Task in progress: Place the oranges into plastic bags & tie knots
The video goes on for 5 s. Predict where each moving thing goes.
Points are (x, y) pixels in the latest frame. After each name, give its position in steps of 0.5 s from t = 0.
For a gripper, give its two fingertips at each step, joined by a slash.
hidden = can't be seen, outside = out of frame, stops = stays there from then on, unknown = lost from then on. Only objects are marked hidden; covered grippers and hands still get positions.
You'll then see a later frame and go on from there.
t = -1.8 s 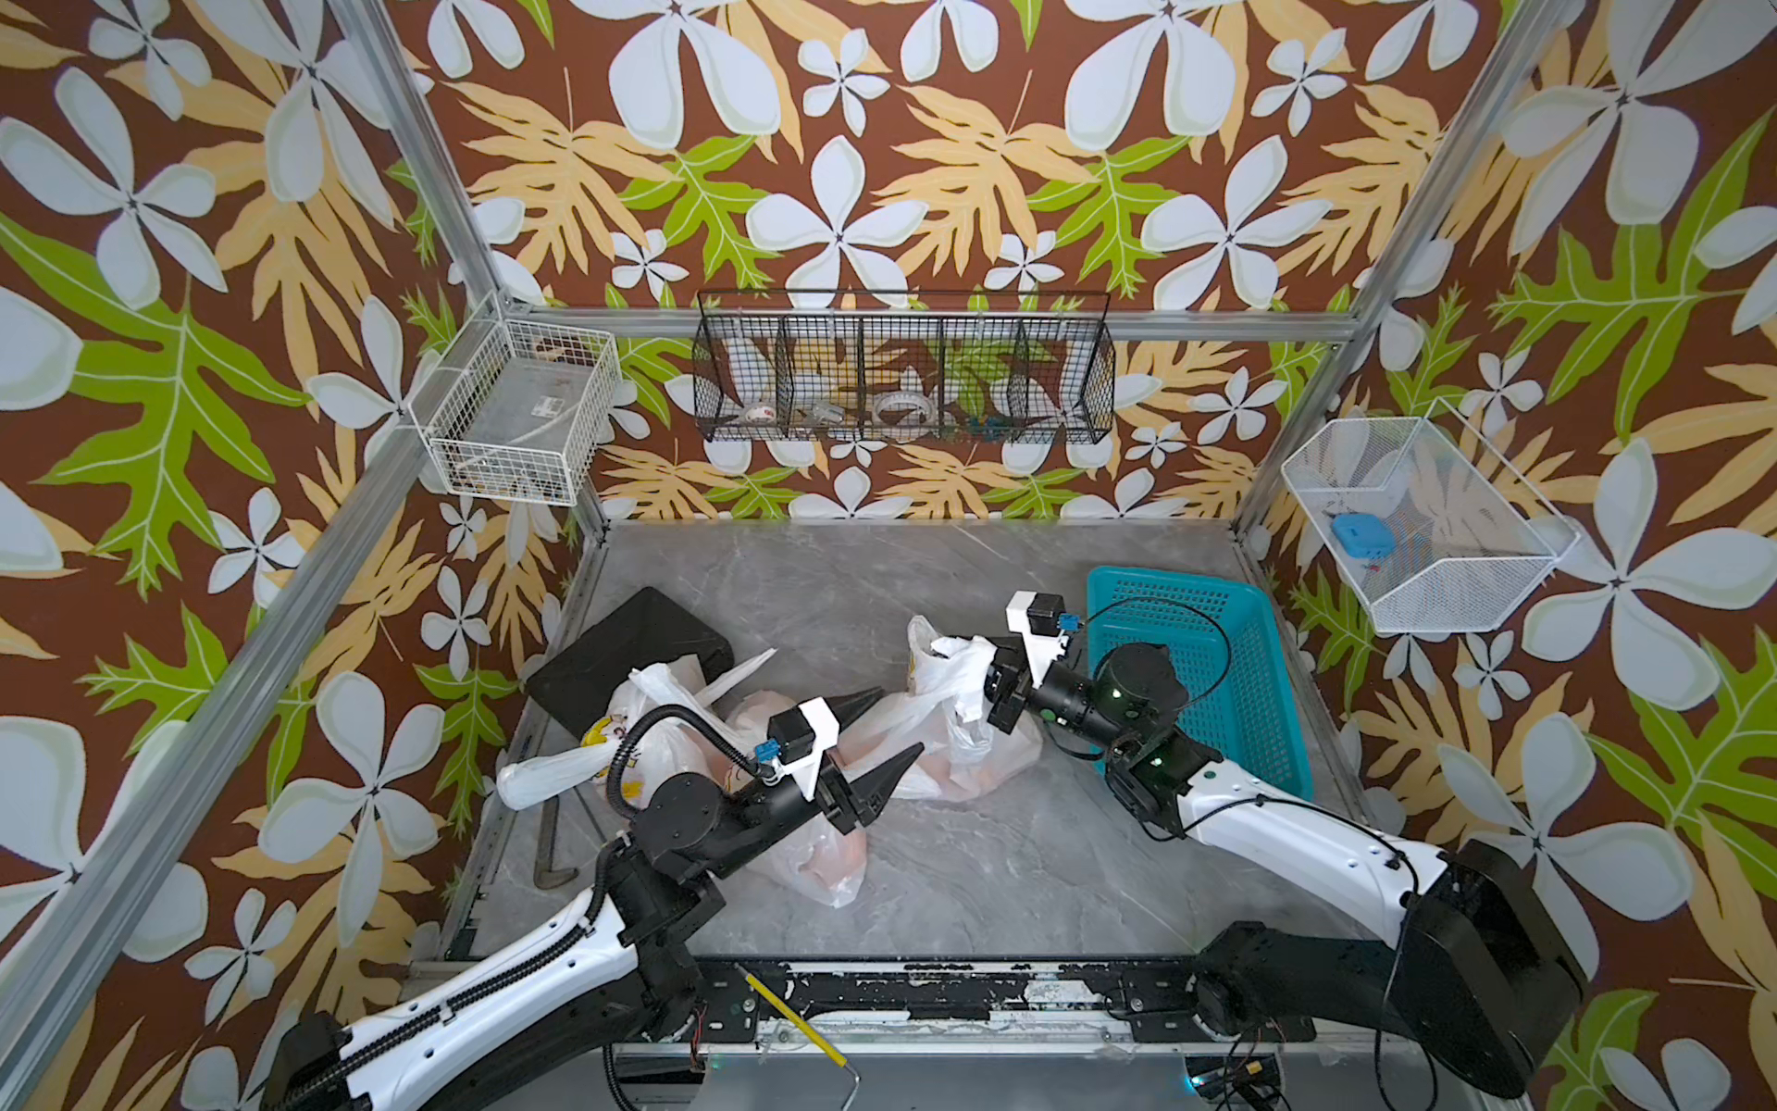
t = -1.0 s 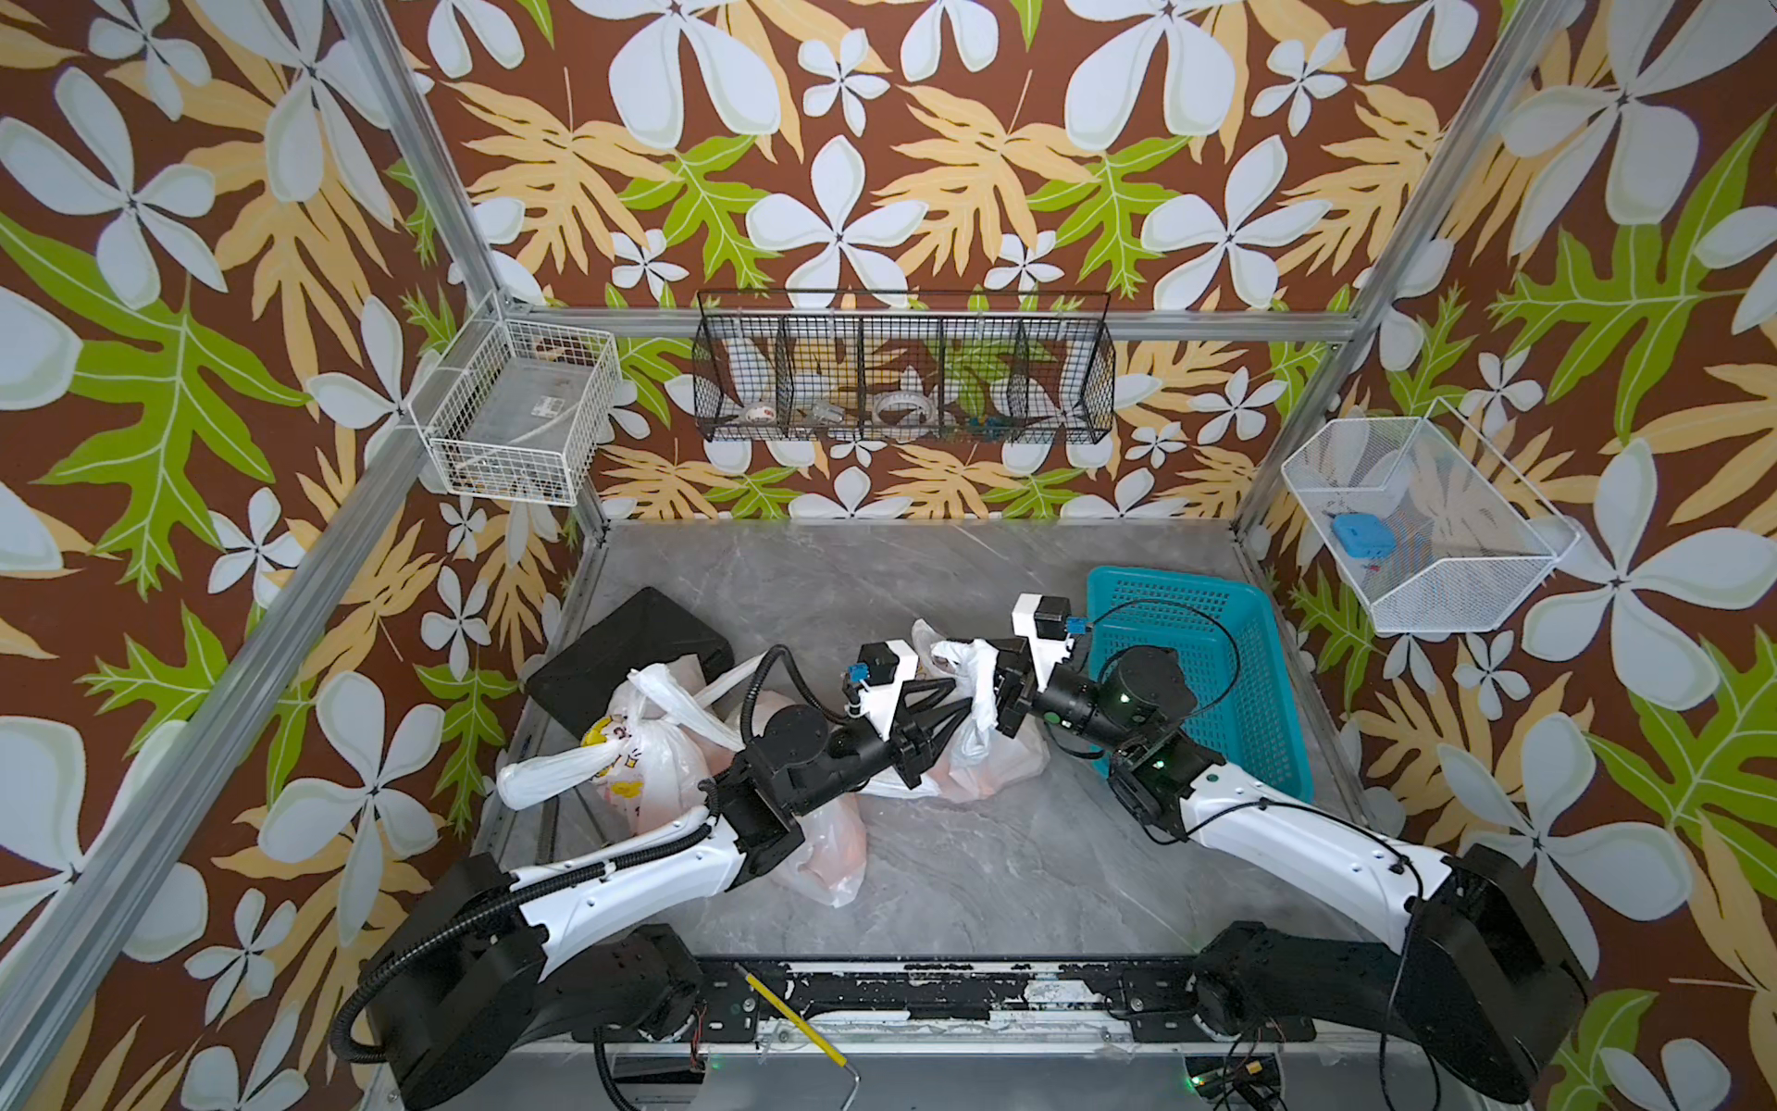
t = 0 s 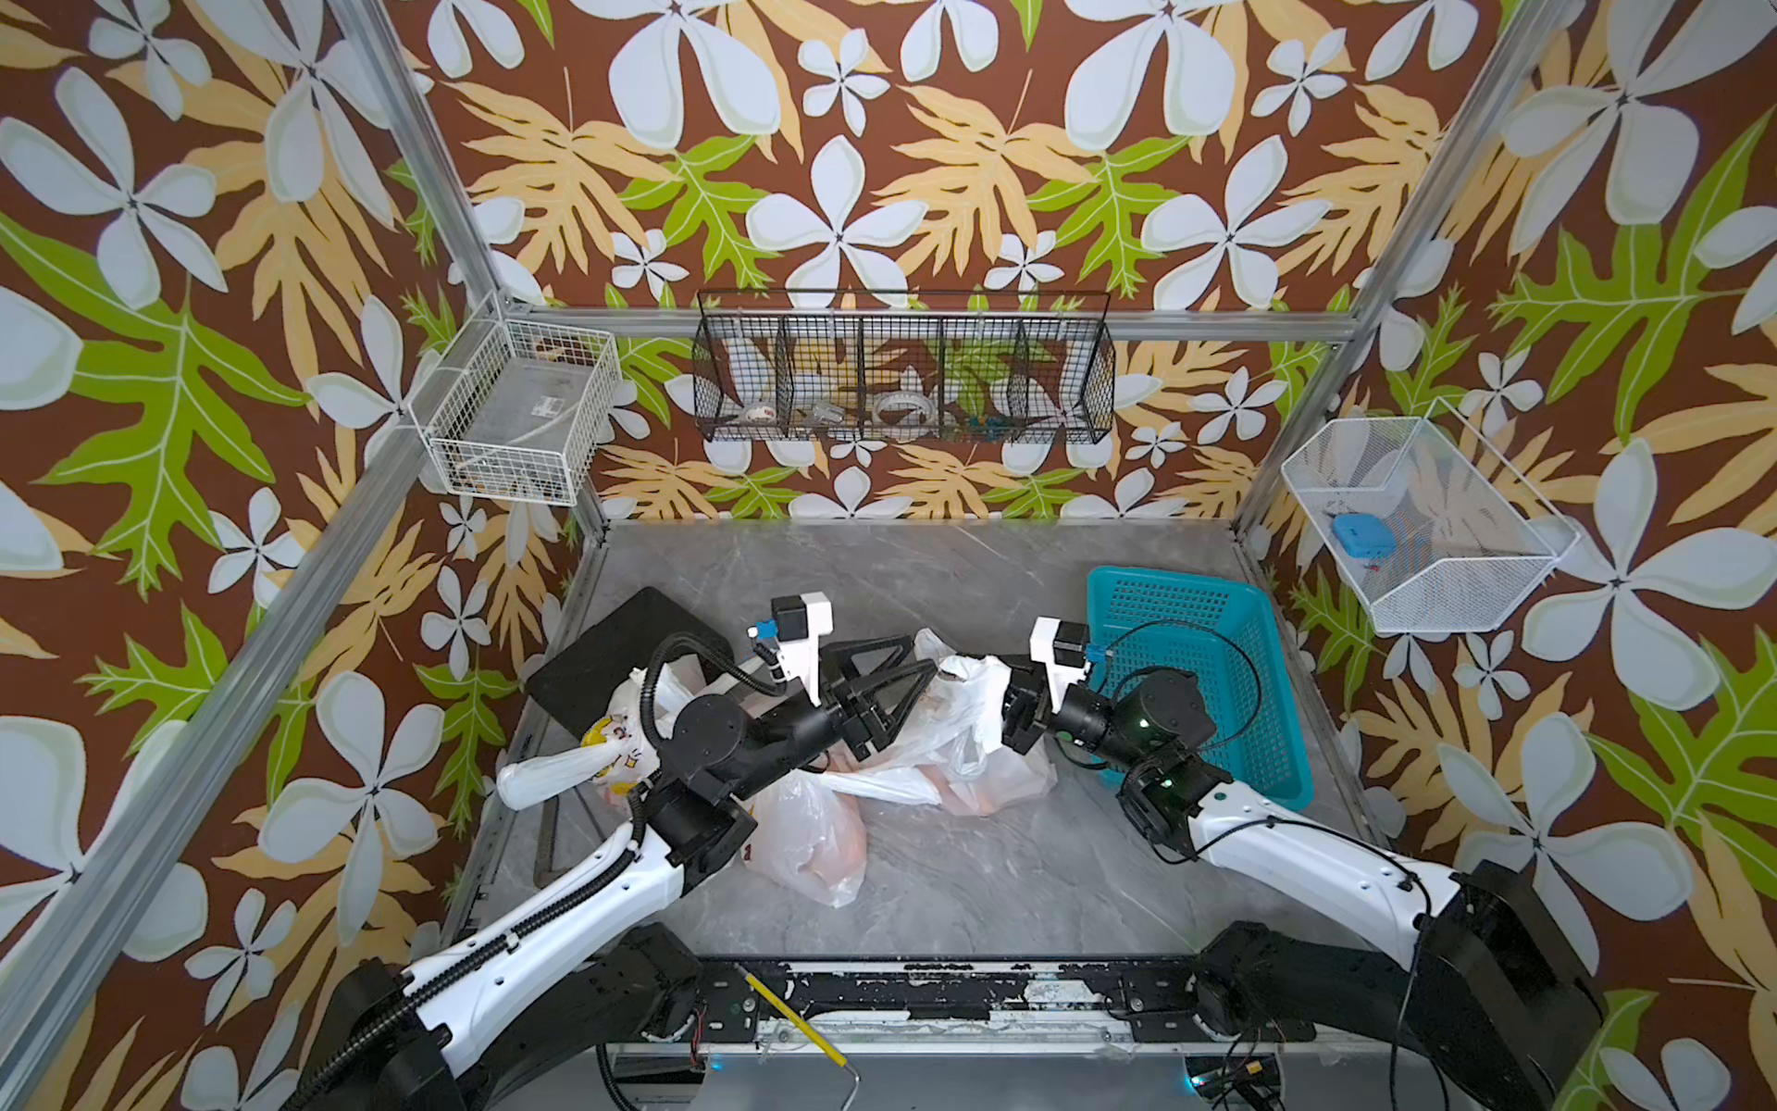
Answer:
robot's left gripper: (909, 638)/(932, 663) (939, 654)/(957, 663) (950, 657)/(956, 660) (948, 658)/(950, 659) (944, 660)/(946, 660) (943, 658)/(945, 659) (944, 656)/(946, 657) (926, 645)/(928, 646) (888, 647)/(891, 648) (854, 661)/(856, 661) (850, 655)/(886, 659)
robot's right gripper: (955, 660)/(955, 658) (956, 660)/(956, 658) (954, 658)/(954, 657) (954, 659)/(956, 657) (1018, 686)/(1052, 644) (983, 747)/(998, 731) (937, 719)/(958, 711) (977, 716)/(978, 716) (1061, 711)/(1062, 711) (1087, 711)/(1089, 710) (1080, 715)/(1082, 715)

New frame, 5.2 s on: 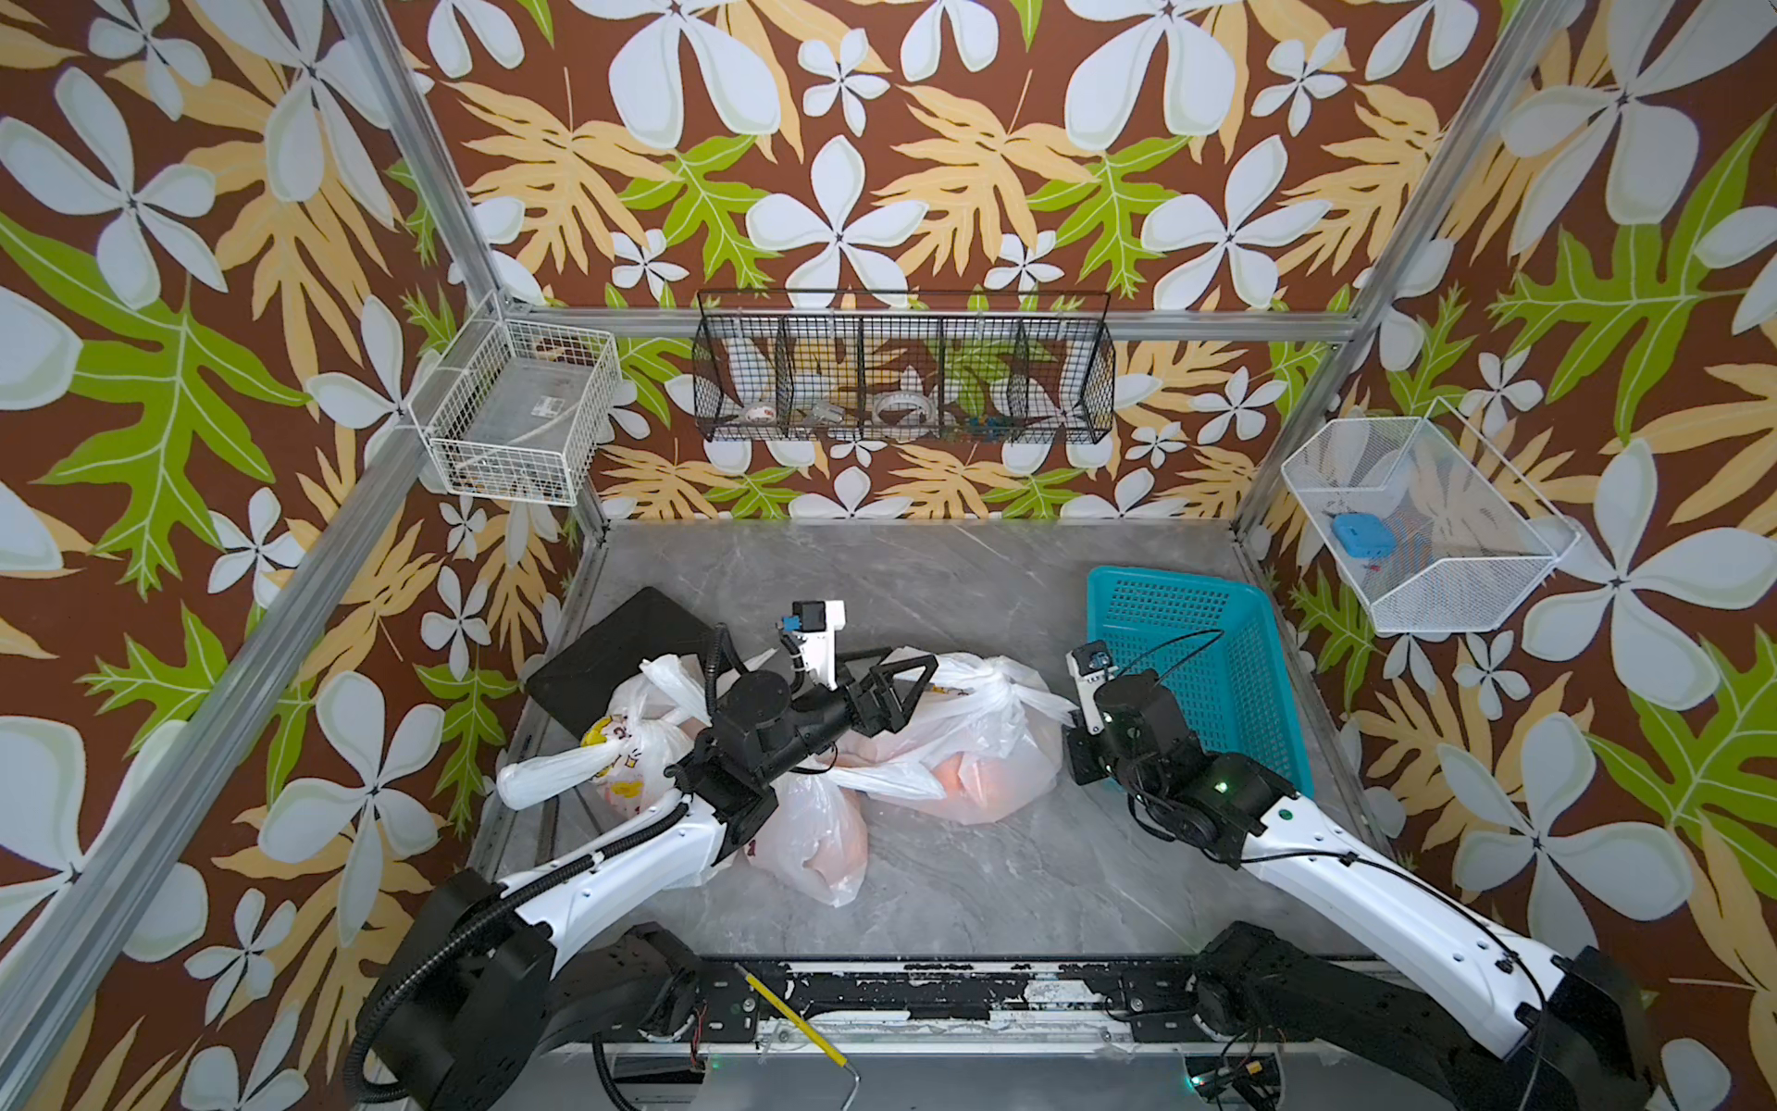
white plastic bag of oranges: (966, 742) (966, 739) (963, 733) (961, 725) (946, 699) stops
robot's left gripper: (888, 650)/(931, 659) (922, 648)/(924, 648) (859, 649)/(862, 649) (817, 657)/(819, 657) (782, 607)/(823, 604) (613, 633)/(691, 606) (564, 693)/(635, 654) (620, 721)/(689, 695) (650, 703)/(720, 692) (656, 677)/(726, 667) (656, 677)/(726, 667)
robot's right gripper: (1075, 715)/(1076, 715) (1076, 714)/(1077, 713) (1106, 691)/(1108, 690) (1108, 682)/(1109, 681) (1089, 660)/(1151, 648) (1176, 672)/(1251, 682) (1157, 686)/(1225, 698) (1128, 675)/(1197, 677) stops

